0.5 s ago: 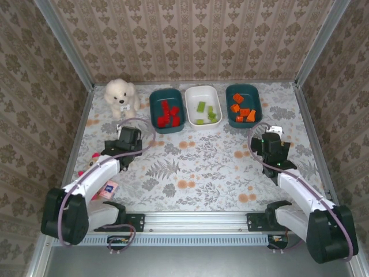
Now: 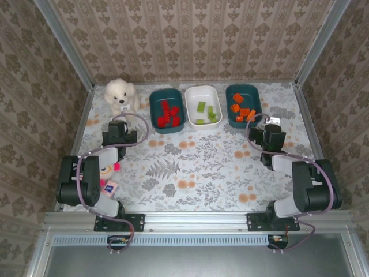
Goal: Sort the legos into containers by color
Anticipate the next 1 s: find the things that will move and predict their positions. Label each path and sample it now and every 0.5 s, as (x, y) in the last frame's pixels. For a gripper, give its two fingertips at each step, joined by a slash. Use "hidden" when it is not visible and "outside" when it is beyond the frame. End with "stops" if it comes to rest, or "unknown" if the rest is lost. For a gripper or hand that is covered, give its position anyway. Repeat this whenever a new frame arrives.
robot's right gripper: (255, 129)/(276, 132) (252, 130)/(272, 132) (249, 125)/(269, 127)

